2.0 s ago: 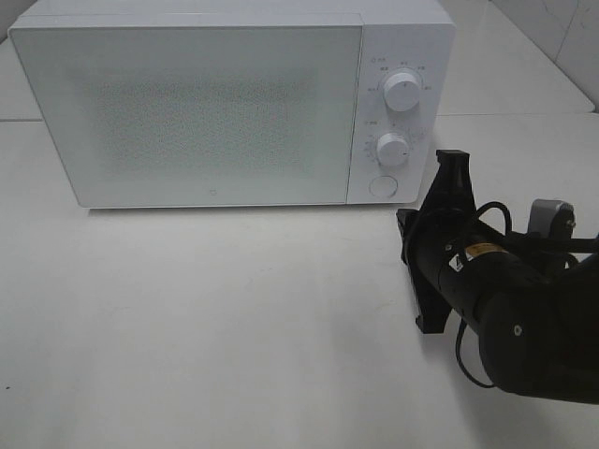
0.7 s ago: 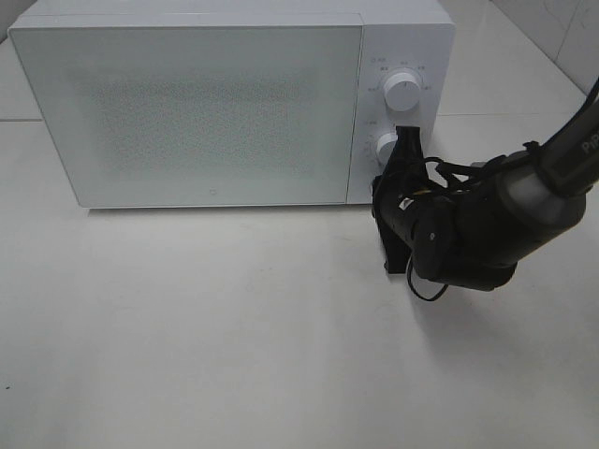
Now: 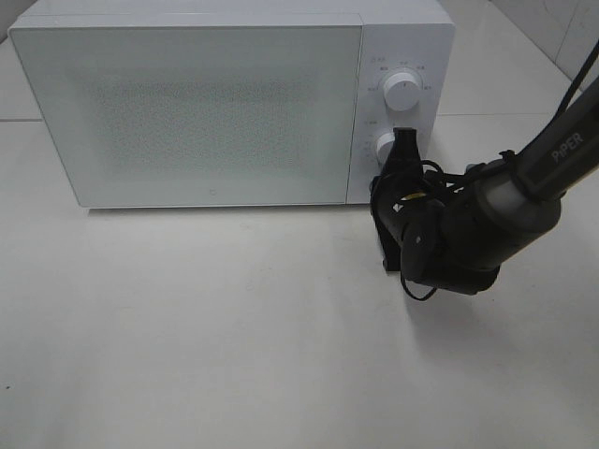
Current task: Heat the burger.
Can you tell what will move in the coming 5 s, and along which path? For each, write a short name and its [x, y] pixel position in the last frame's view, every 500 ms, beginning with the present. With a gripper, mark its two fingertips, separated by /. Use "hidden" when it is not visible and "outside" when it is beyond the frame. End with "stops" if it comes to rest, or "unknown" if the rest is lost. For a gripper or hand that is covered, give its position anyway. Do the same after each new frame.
white microwave door: [195, 115] [180, 154] [134, 192] [109, 208] stops
right gripper: [380, 184]/[382, 191] [379, 183]/[381, 190] [379, 181]/[381, 188] [382, 183]/[384, 190] [381, 205]/[384, 211] [368, 224]/[391, 246] [404, 255]/[456, 284] [435, 275]/[482, 262] [434, 270]/[456, 194] [360, 205]/[379, 130] [307, 183]/[320, 110]

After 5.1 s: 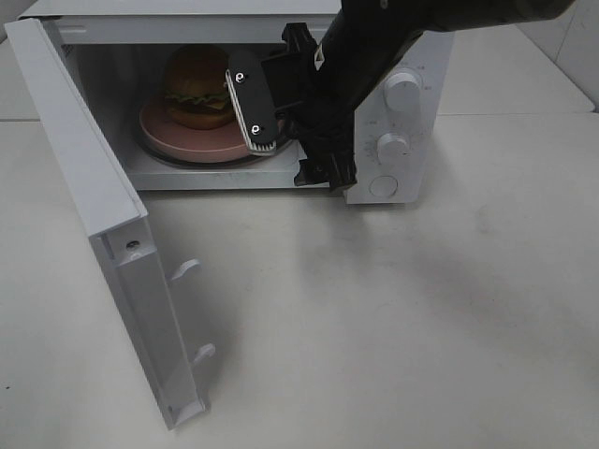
pink plate: [212, 122] [212, 122] [212, 122] [212, 122] [214, 120] [217, 117] [220, 119] [222, 142] [230, 166] [246, 186] [288, 194]
burger: [203, 87] [203, 87] [204, 87] [205, 87] [209, 86] [217, 83] [223, 85] [221, 102] [228, 123] [246, 141] [288, 143]
right gripper: [298, 181]/[309, 108] [271, 180]/[279, 105] [259, 170]/[268, 111] [248, 161]/[257, 118] [241, 154]/[249, 125] [241, 151]/[246, 132] [244, 151]/[246, 141] [259, 165]/[260, 156] [278, 188]/[279, 178] [305, 211]/[305, 201] [355, 230]/[353, 217]

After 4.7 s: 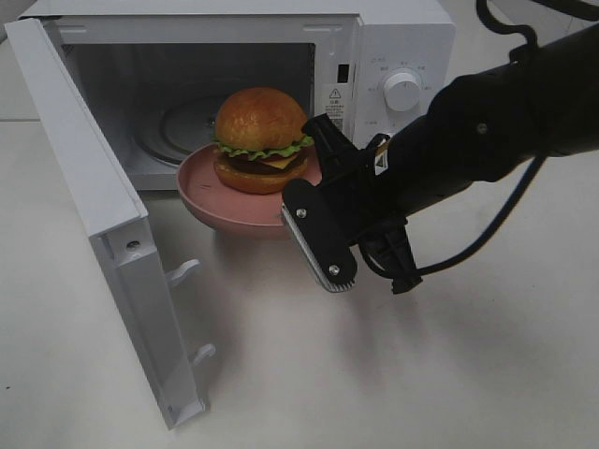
pink plate: [262, 187] [306, 198] [366, 218] [462, 207] [553, 179] [597, 193] [597, 208] hidden hidden hidden [597, 290]
burger: [262, 141] [305, 144] [355, 155] [446, 137] [553, 117] [597, 138] hidden hidden hidden hidden hidden
right gripper: [325, 215]/[325, 204] [374, 239]/[373, 226] [429, 290]/[417, 272] [518, 292]/[506, 272] [585, 256]/[572, 241] outside outside outside [597, 314]/[597, 299] [593, 315]/[595, 296] [589, 317]/[592, 293]

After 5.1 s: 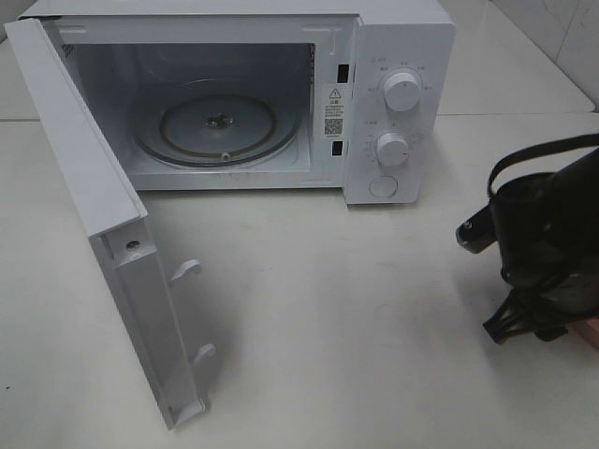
right gripper: [588, 317]/[592, 293] [549, 296]/[593, 271] [541, 299]/[597, 281] outside outside outside outside outside outside outside outside

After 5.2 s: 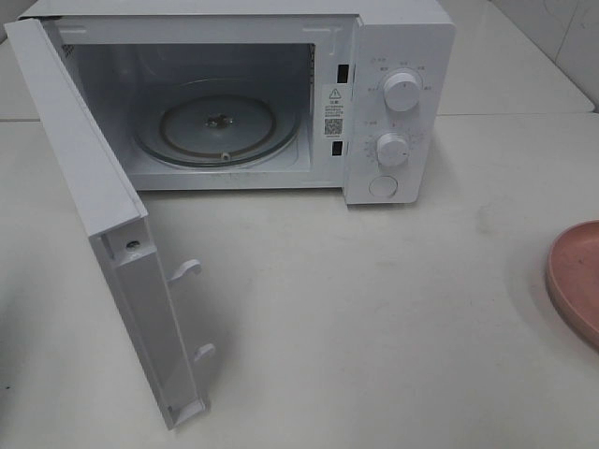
white microwave door: [108, 210] [108, 210] [108, 210] [147, 180] [181, 152] [193, 126] [194, 120] stops
left gripper: outside outside [0, 157]/[2, 161] [83, 157]/[90, 161] [164, 152]/[174, 155] [228, 124]/[239, 126] [260, 104]/[270, 107] [287, 106]/[297, 108] [303, 121]/[313, 125] [292, 141]/[302, 145] [184, 170]/[195, 169]

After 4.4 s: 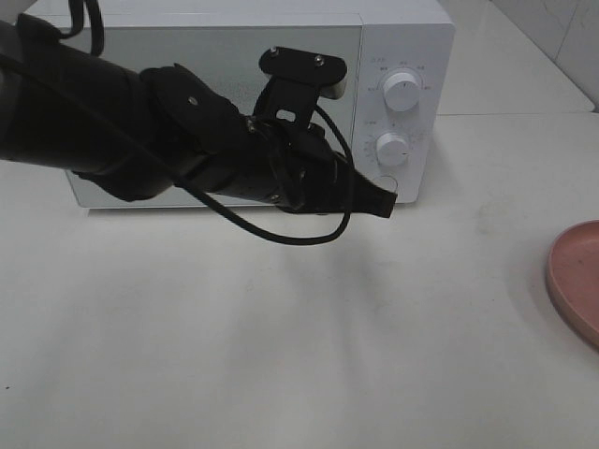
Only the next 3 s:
left gripper: [314, 136]/[324, 140] [206, 165]/[216, 164] [98, 194]/[109, 188] outside outside outside outside

